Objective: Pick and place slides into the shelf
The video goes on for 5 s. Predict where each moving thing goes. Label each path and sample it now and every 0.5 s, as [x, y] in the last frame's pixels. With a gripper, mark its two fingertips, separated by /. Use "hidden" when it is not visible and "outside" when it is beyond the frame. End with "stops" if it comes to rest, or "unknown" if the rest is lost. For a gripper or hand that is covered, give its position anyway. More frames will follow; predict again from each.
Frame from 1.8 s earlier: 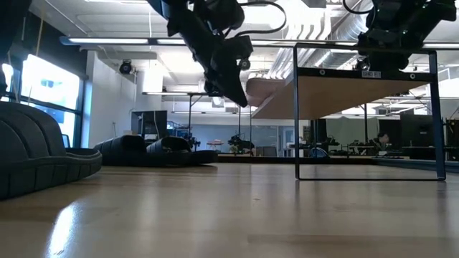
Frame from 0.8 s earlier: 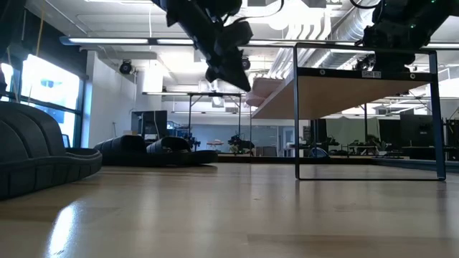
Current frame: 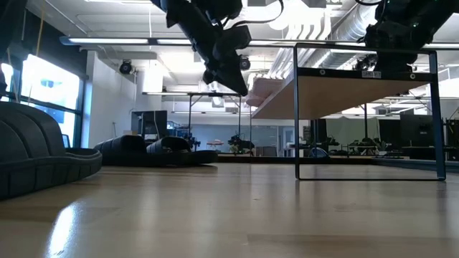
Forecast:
robot's left gripper: [246, 94]/[246, 94] [205, 83]/[206, 83] [158, 87]/[158, 87] [128, 116]/[128, 116] [99, 67]/[99, 66] [10, 85]/[10, 84] [32, 91]/[32, 90] [71, 117]/[71, 117] [151, 95]/[151, 96] [139, 122]/[139, 122] [139, 129]/[139, 130]
robot's right gripper: [367, 84]/[367, 84] [370, 76]/[370, 76] stops

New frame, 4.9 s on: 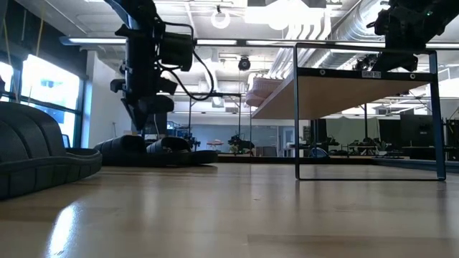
black slide sandal: [139, 153] [139, 153] [139, 153] [137, 152] [130, 150] [131, 128] [141, 81] [153, 77] [166, 103] [197, 138] [204, 144]
robot's left gripper: [139, 129]/[139, 129] [134, 130]/[137, 133] [128, 127]/[136, 134] [122, 137]/[128, 146] [122, 136]/[123, 138] [122, 123]/[122, 123] [140, 77]/[140, 77] [180, 43]/[180, 43] [193, 94]/[193, 94] [218, 124]/[218, 124] [226, 129]/[226, 129]

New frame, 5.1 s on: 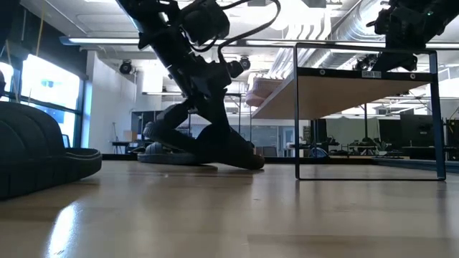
black slide sandal: [206, 145] [208, 150] [210, 155] stops
black slide sandal: [177, 153] [177, 153] [177, 153] [177, 153] [177, 153] [177, 153] [177, 153] [174, 151] [170, 146] [170, 113] [154, 57]
robot's left gripper: [227, 129]/[227, 129] [228, 129]/[228, 130] [230, 124]/[220, 133] [219, 106]/[207, 118] [178, 101]/[179, 108] [169, 123]/[173, 126] [166, 136]/[169, 142] [163, 136]/[166, 143] [164, 138]/[164, 139] [167, 106]/[167, 106] [171, 54]/[171, 54]

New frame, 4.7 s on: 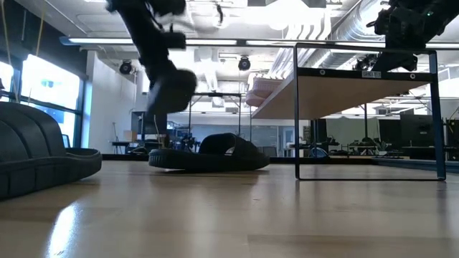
black slide sandal: [171, 93] [143, 32] [137, 64] [167, 118] [195, 146] [209, 150] [217, 155] stops
robot's left gripper: [168, 85]/[168, 85] [170, 37]/[170, 37] [191, 73]/[191, 73] [220, 118]/[220, 118] [238, 132]/[238, 132] [249, 131]/[249, 131] [251, 133]/[246, 139] [245, 122]/[235, 137] [242, 117]/[231, 132] [218, 107]/[209, 121] [213, 126]/[207, 136]

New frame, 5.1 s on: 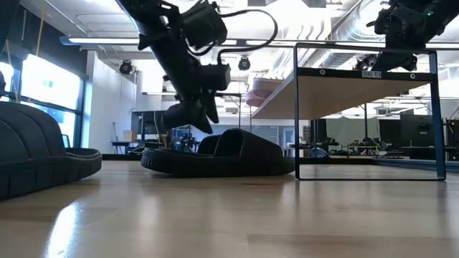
black slide sandal: [210, 155] [210, 154] [209, 153] [203, 132] [191, 111] [186, 125] [199, 136] [213, 143] [224, 147] [234, 149] [234, 150]
robot's left gripper: [217, 124]/[212, 134] [223, 136]/[216, 147] [221, 139]/[218, 145] [209, 128]/[209, 128] [207, 94]/[207, 94] [198, 119]/[198, 119] [214, 133]/[214, 133] [224, 139]/[224, 139] [235, 140]/[235, 140] [245, 133]/[245, 133] [243, 133]/[242, 136]
robot's right gripper: [370, 73]/[370, 73] [370, 73]/[370, 73] [370, 73]/[370, 73] [370, 73]/[370, 73] [372, 66]/[372, 66] [375, 62]/[375, 62] [373, 67]/[373, 67] stops

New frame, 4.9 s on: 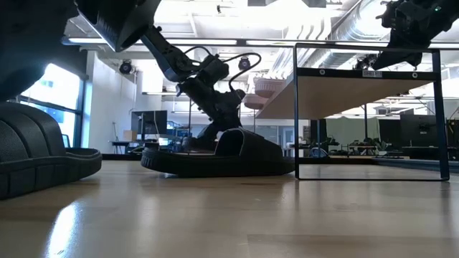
black slide sandal: [234, 149] [236, 153] [236, 153] [236, 153] [236, 153] [236, 153] [241, 153] [257, 153] [269, 153] [273, 153] [273, 153]
robot's left gripper: [244, 134]/[243, 135] [242, 134]/[237, 140] [237, 132]/[232, 141] [214, 125]/[210, 131] [178, 126]/[180, 127] [173, 145]/[173, 145] [191, 153]/[192, 153] [214, 153]/[214, 153] [227, 146]/[227, 146] [227, 137]/[227, 137] [213, 151]/[213, 151]

